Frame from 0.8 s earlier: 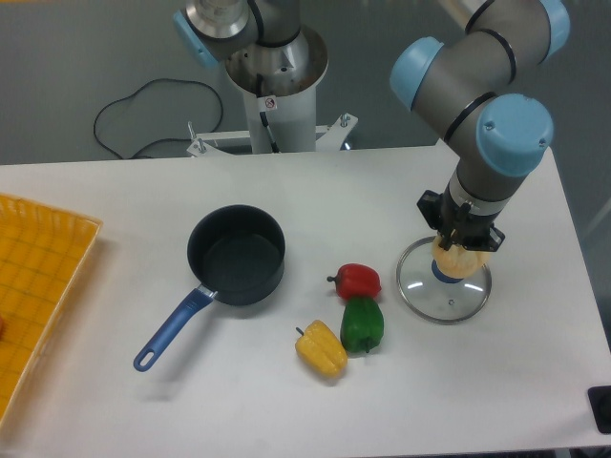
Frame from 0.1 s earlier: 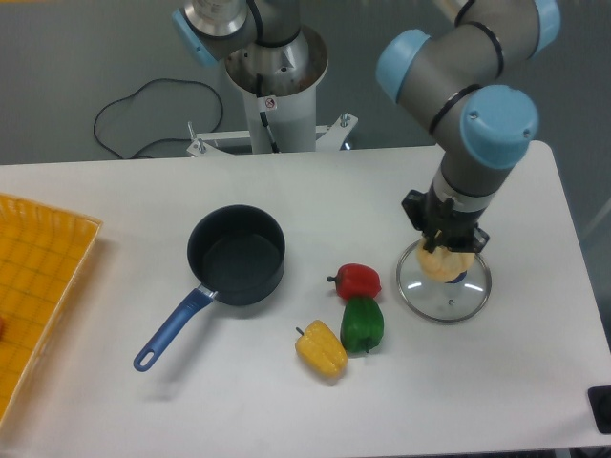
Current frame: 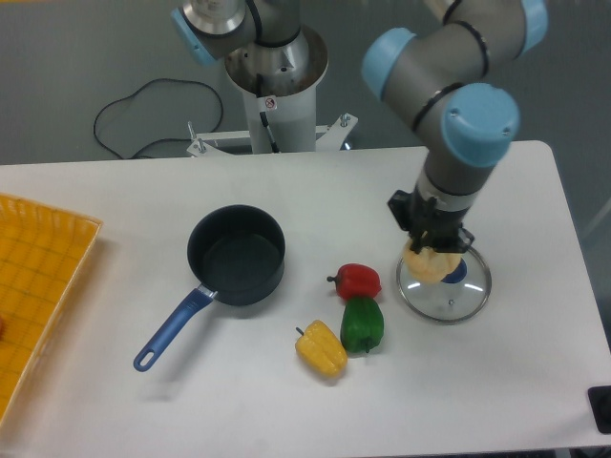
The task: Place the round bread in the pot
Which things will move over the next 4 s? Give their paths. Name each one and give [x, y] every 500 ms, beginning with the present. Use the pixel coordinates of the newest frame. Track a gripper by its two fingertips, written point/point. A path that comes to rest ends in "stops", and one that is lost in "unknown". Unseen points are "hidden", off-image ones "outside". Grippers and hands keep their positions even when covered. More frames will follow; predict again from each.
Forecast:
round bread: [432, 260] [372, 259] [289, 264] [267, 250] [247, 240] [232, 242] [225, 242] stops
gripper: [422, 249]/[414, 245] [360, 247]/[353, 243] [273, 259]/[266, 255] [245, 236]/[239, 232] [241, 238]/[231, 230] [255, 256]/[220, 226] [277, 260]/[239, 232] [357, 277]/[313, 250] [447, 267]/[403, 234]

